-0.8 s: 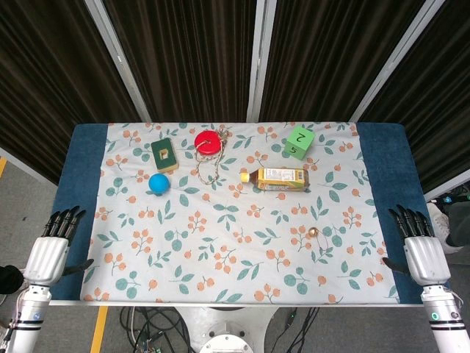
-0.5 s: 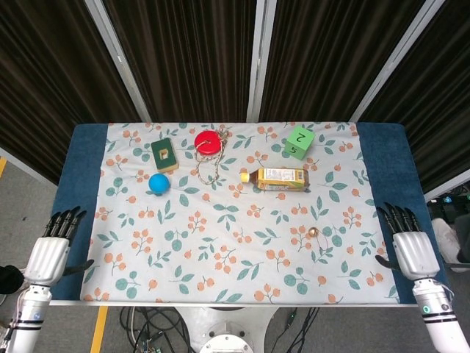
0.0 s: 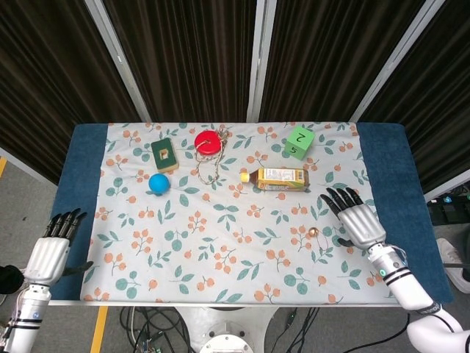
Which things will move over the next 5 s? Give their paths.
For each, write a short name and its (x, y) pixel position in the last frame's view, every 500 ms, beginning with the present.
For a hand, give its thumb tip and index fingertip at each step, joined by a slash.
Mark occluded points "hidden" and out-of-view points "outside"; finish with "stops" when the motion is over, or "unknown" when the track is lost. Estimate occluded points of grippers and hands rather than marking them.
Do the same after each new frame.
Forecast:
small gold bell: (314, 232) (314, 232) (314, 232) (314, 232) (314, 232) (313, 232) (313, 232) (313, 232) (316, 222) (319, 209) (336, 201)
right robot hand: (339, 240)/(321, 195) (322, 239)/(303, 199) (320, 238)/(307, 209) (319, 236)/(309, 218) (316, 235)/(310, 223) (315, 232)/(311, 226) (316, 232)/(312, 227) (315, 232)/(312, 227) (320, 222)/(317, 218) (325, 210)/(325, 205) (342, 201)/(339, 196)

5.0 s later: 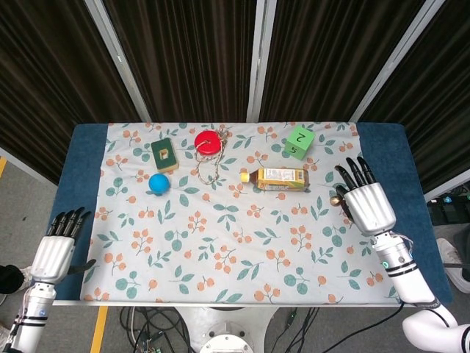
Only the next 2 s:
small gold bell: (336, 201) (329, 213) (325, 226) (312, 230) (314, 232)
right robot hand: (342, 201)/(339, 196) (336, 213)/(334, 208) (329, 227)/(328, 222) (316, 230)/(314, 227) (319, 234)/(311, 220)

